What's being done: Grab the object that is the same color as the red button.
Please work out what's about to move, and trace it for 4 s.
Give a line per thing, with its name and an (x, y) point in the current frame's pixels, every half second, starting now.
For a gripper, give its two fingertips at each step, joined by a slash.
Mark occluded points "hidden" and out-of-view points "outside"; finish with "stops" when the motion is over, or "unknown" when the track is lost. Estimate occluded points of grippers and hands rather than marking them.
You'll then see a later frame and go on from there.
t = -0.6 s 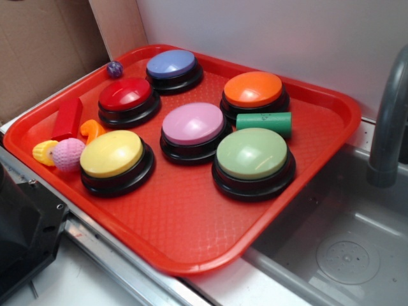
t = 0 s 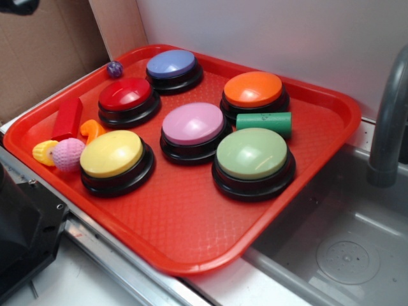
red rectangular block: (68, 119) (68, 119) (68, 119) (68, 119) (69, 119) (69, 119) (69, 110) (74, 92) (90, 91)
robot's right gripper: outside/(25, 13) (14, 43)/(60, 38) (34, 79)/(81, 68) (43, 100)/(86, 87) (54, 119)/(94, 104) (63, 120)/(95, 107) (65, 114)/(93, 103) (78, 81)/(110, 75) (110, 82)/(141, 83)

